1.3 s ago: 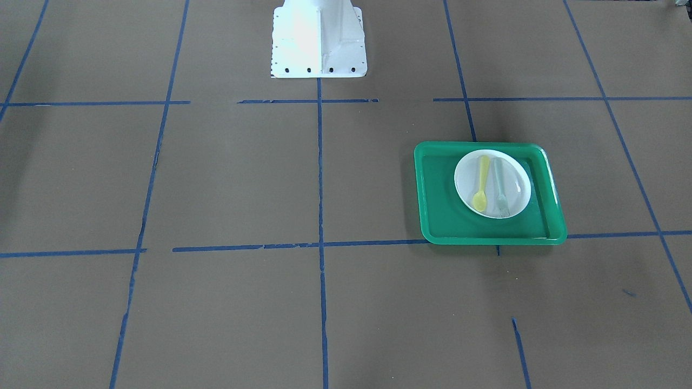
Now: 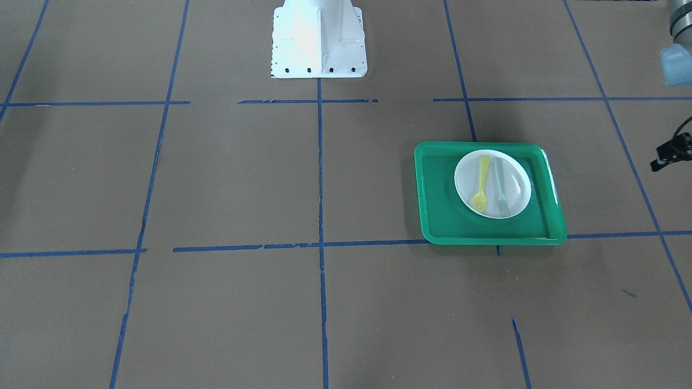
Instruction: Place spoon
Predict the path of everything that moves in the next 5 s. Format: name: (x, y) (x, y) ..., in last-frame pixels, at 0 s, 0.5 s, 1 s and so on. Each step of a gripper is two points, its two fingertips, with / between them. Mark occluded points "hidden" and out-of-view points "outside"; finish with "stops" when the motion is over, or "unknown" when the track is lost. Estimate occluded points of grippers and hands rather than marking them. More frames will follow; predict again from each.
robot's left gripper: outside/(654, 167) (584, 190)/(550, 186) (524, 203)/(496, 201) (504, 202)/(479, 199) (493, 196)/(469, 193) (487, 191)/(463, 187) (488, 190)/(464, 186) (488, 192)/(469, 190) (485, 192)/(474, 190) (483, 191)/(478, 190) (480, 184)/(475, 183)

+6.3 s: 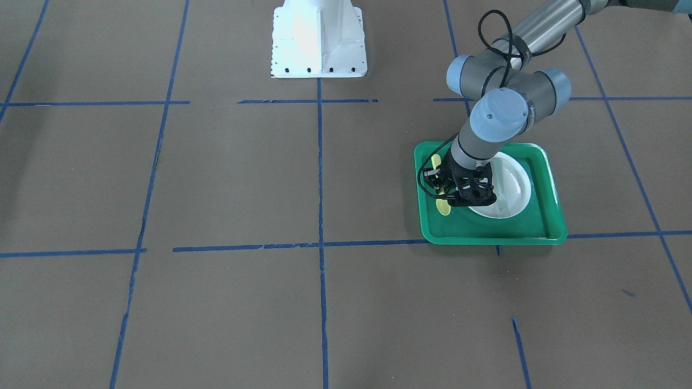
robot's left gripper: (443, 191)/(437, 191) (444, 191)/(437, 191) (459, 194)/(437, 194) (505, 206)/(479, 207) (562, 207)/(534, 208) (572, 202)/(547, 203) (572, 202)/(546, 203) (575, 204)/(546, 206) stops

